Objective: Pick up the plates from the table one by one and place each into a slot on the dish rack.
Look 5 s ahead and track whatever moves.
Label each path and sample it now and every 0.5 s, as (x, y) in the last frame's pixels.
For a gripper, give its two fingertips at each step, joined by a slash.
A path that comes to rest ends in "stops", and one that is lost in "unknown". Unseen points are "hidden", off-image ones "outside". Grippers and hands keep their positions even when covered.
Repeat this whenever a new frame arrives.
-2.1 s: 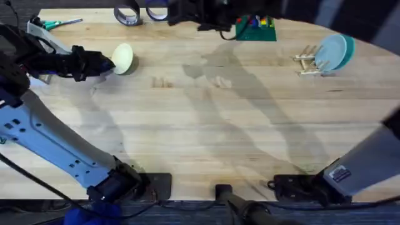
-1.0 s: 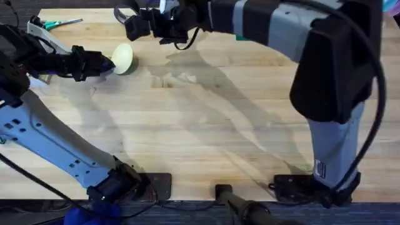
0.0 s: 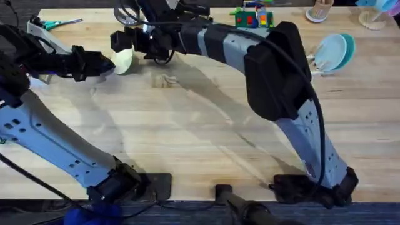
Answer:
pale yellow plate: (123, 59) (123, 59) (123, 59) (123, 59) (123, 59) (123, 60) (133, 56) (151, 41) (181, 21) (223, 16) (306, 9)
robot's left gripper: (111, 64)/(111, 64) (111, 64)/(111, 64) (111, 64)/(111, 64) (111, 64)/(111, 64) (111, 64)/(111, 64) (111, 64)/(111, 64) (110, 56)/(110, 56) (96, 42)/(96, 42) (105, 44)/(105, 44) (107, 44)/(107, 44) (121, 48)/(121, 48)
robot's right gripper: (119, 48)/(145, 55) (118, 45)/(143, 55) (113, 47)/(139, 58) (117, 48)/(136, 57) (129, 53)/(129, 53) (133, 58)/(133, 58) (138, 52)/(138, 52) (154, 31)/(154, 31) (190, 11)/(190, 11) (229, 1)/(229, 1) outside

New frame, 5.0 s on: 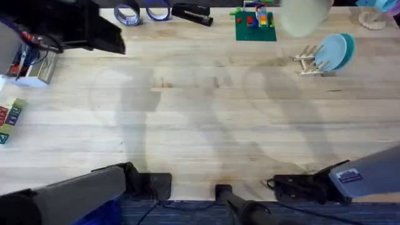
pale yellow plate: (306, 9) (381, 41) (388, 54) (378, 36) (370, 33) (362, 29) (351, 29) (342, 34) (340, 36) (340, 38) (336, 42)
robot's left gripper: (121, 48)/(121, 48) (150, 52)/(150, 52) (132, 47)/(166, 52) stops
robot's right gripper: outside outside outside outside (384, 24)/(385, 24) (376, 20)/(376, 20) (361, 18)/(361, 18) (356, 21)/(356, 21) (351, 27)/(351, 27) (353, 27)/(353, 27) (346, 33)/(346, 33)

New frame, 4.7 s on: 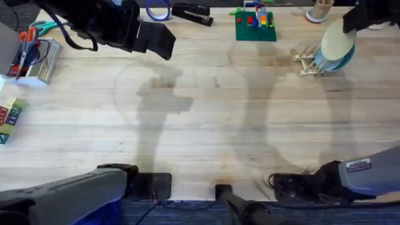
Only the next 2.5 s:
pale yellow plate: (339, 39) (334, 43) (330, 47) (326, 50) (324, 52) (324, 54)
robot's right gripper: (350, 30)/(350, 30) (346, 33)/(346, 33) (343, 35)/(343, 35) (334, 40)/(334, 40) (334, 40)/(337, 39) (346, 31)/(353, 29)

